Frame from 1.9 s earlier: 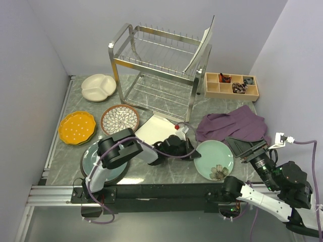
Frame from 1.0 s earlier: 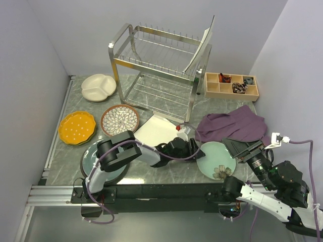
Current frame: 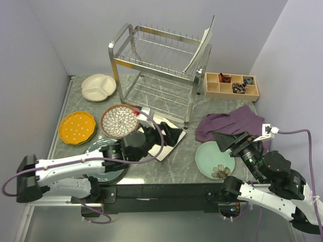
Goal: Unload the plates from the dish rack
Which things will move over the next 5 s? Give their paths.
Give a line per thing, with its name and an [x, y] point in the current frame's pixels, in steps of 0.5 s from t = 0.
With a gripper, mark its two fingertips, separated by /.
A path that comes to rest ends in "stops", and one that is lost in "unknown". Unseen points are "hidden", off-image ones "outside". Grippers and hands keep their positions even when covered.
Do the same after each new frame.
robot's left gripper: [166, 126]/[182, 130] [168, 70]/[184, 75] [195, 57]/[205, 64] [196, 51]/[202, 56] [197, 50]/[203, 55] [199, 44]/[208, 51] [201, 41]/[209, 47] [194, 45]/[205, 53] [199, 49]/[204, 54] [203, 52]/[204, 52] [204, 51]/[204, 51]
robot's right gripper: [213, 132]/[224, 134] [200, 137]/[212, 137] [196, 141]/[208, 139] [197, 142]/[209, 139] [194, 142]/[206, 138] [192, 142]/[205, 138] [192, 141]/[205, 138] [195, 139]/[208, 137] [198, 134]/[211, 134] [201, 134]/[213, 134] [201, 134]/[213, 134]

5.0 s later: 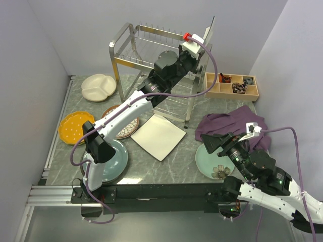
white square plate: [202, 45] [202, 45] [202, 45] [203, 45] [203, 45] [203, 45] [204, 42] [204, 42] [205, 42] [205, 40] [202, 37]
robot's left gripper: [204, 51]/[204, 51] [204, 51]/[204, 51] [205, 51]/[205, 51] [204, 52]/[204, 52] [204, 52]/[204, 52] [204, 52]/[204, 52] [204, 49]/[204, 49] [203, 49]/[203, 49] [204, 50]/[204, 50] [203, 49]/[203, 49] [201, 45]/[201, 45]

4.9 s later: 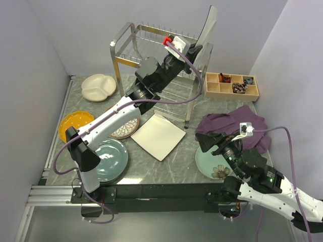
white square plate: [202, 37] [203, 38] [204, 39] [199, 38] [182, 38] [164, 67] [147, 105] [151, 128] [158, 134] [161, 137] [163, 139]
robot's left gripper: [201, 45]/[201, 45] [203, 47]/[203, 47] [203, 49]/[203, 49] [201, 48]/[201, 48] [180, 47]/[180, 47] [168, 89]/[168, 89] [154, 120]/[154, 120] [163, 142]/[163, 142] [168, 147]/[168, 147] [171, 150]/[171, 150] [172, 152]/[173, 153]
robot's right gripper: [197, 133]/[210, 133] [196, 133]/[209, 132] [196, 133]/[209, 132] [194, 133]/[208, 132] [193, 133]/[207, 132] [195, 134]/[208, 133] [200, 136]/[209, 137] [184, 134]/[193, 137] [182, 131]/[190, 137] [184, 138]/[184, 138] [187, 142]/[187, 142]

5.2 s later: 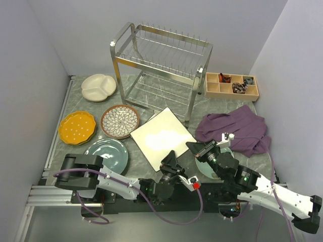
robot's left gripper: [174, 151]/[175, 154] [177, 152]/[183, 166] [177, 164]/[186, 185] [153, 127]/[166, 141] [134, 121]/[150, 126] [127, 120]/[143, 124] stops
robot's right gripper: [187, 142]/[187, 142] [188, 143]/[188, 143] [190, 139]/[190, 140] [184, 139]/[184, 139] [183, 138]/[183, 138] [182, 136]/[182, 136] [180, 135]/[180, 135] [182, 136]/[182, 136] [183, 132]/[183, 132] [183, 133]/[183, 133] [182, 138]/[182, 138]

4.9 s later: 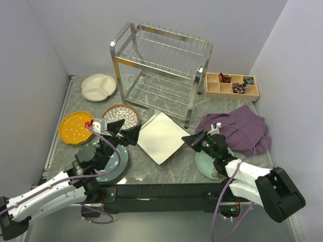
robot's right gripper: [183, 137]/[183, 137] [182, 140]/[182, 140] [181, 140]/[181, 140] [179, 130]/[182, 134] [183, 132]/[187, 136] [183, 131]/[189, 136] [187, 132]/[191, 136] [187, 135]/[188, 136] [186, 135]/[186, 135] [185, 135]/[185, 135] [183, 135]/[183, 135]

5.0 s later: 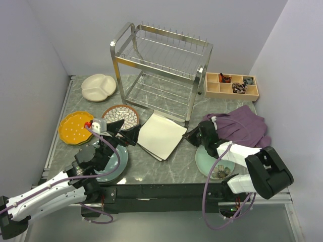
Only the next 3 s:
robot's left gripper: [125, 120]/[140, 124] [125, 120]/[140, 124] [141, 124]/[154, 134] [146, 127]/[157, 139] [142, 125]/[153, 138] stops
robot's right gripper: [184, 135]/[184, 135] [185, 132]/[185, 133] [195, 119]/[208, 121] [204, 124]/[217, 124] stops

